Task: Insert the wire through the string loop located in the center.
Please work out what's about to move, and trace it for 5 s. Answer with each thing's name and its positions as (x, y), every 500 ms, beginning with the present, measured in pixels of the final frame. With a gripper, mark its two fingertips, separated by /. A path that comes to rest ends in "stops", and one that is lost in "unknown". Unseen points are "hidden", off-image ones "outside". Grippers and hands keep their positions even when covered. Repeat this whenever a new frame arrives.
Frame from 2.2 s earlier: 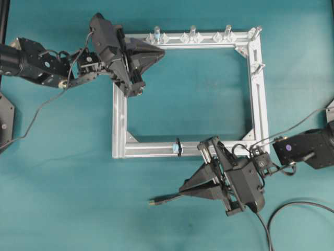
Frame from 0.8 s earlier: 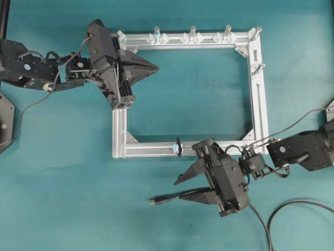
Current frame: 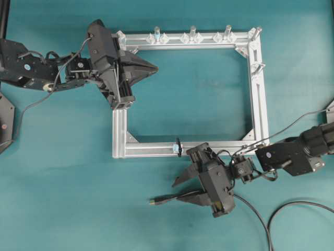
black wire with USB plug: (249, 206) (249, 206) (249, 206) (249, 206) (250, 206) (254, 205) (260, 204) (266, 202) (275, 198) (278, 192) (276, 188)
robot's right gripper: (179, 205)/(172, 188) (179, 207)/(173, 189) (176, 204)/(172, 193) (177, 201)/(176, 197) (177, 201)/(176, 197) (180, 199)/(178, 195) (188, 196)/(187, 191) (197, 193)/(196, 188) (210, 175)/(208, 170) (215, 153)/(214, 149) (215, 147)/(214, 143)

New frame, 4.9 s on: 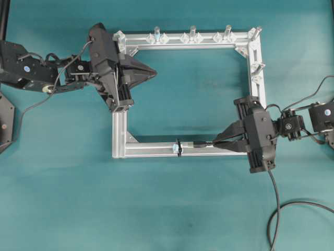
black wire with USB plug: (276, 188) (276, 188) (276, 188) (276, 188) (272, 189) (262, 190) (254, 190) stops
robot's left gripper: (154, 72)/(155, 75) (154, 72)/(155, 75) (154, 72)/(155, 75) (154, 72)/(155, 75) (154, 72)/(155, 75) (153, 71)/(154, 74) (143, 70)/(144, 73) (142, 79)/(143, 82) (143, 107)/(143, 111) (138, 133)/(137, 136) (139, 135)/(139, 139)
robot's right gripper: (215, 147)/(214, 143) (215, 147)/(214, 143) (215, 147)/(214, 142) (215, 147)/(214, 142) (211, 147)/(210, 143) (192, 147)/(192, 143) (183, 148)/(182, 143) stops

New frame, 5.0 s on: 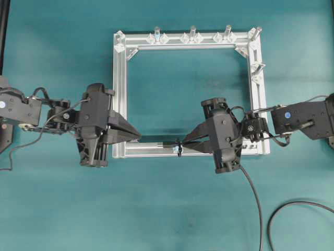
black wire with USB plug: (254, 190) (254, 190) (254, 190) (254, 190) (254, 190) (254, 190) (254, 190) (254, 190) (255, 190) (255, 190) (235, 192)
robot's left gripper: (139, 135)/(139, 139) (145, 123)/(142, 157) (145, 124)/(142, 159) (148, 124)/(145, 159) (171, 133)/(169, 165) (171, 139)/(170, 157) (171, 142)/(170, 152) (171, 143)/(170, 152) (171, 142)/(170, 152) (171, 143)/(170, 152) (151, 140)/(150, 148)
robot's right gripper: (183, 148)/(182, 144) (183, 148)/(182, 144) (183, 148)/(182, 143) (183, 148)/(182, 143) (183, 148)/(182, 144) (183, 148)/(182, 143) (183, 148)/(182, 144) (183, 150)/(182, 145) (185, 157)/(182, 138) (188, 157)/(184, 135) (196, 156)/(192, 134)

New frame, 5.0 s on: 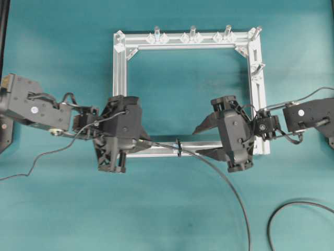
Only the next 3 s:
black wire with USB plug: (235, 192) (223, 191) (213, 189) (207, 187) stops
robot's left gripper: (151, 140)/(150, 148) (132, 138)/(131, 146) (119, 137)/(118, 145) (103, 135)/(102, 143) (99, 134)/(99, 142) (98, 139)/(97, 147) (98, 140)/(97, 148)

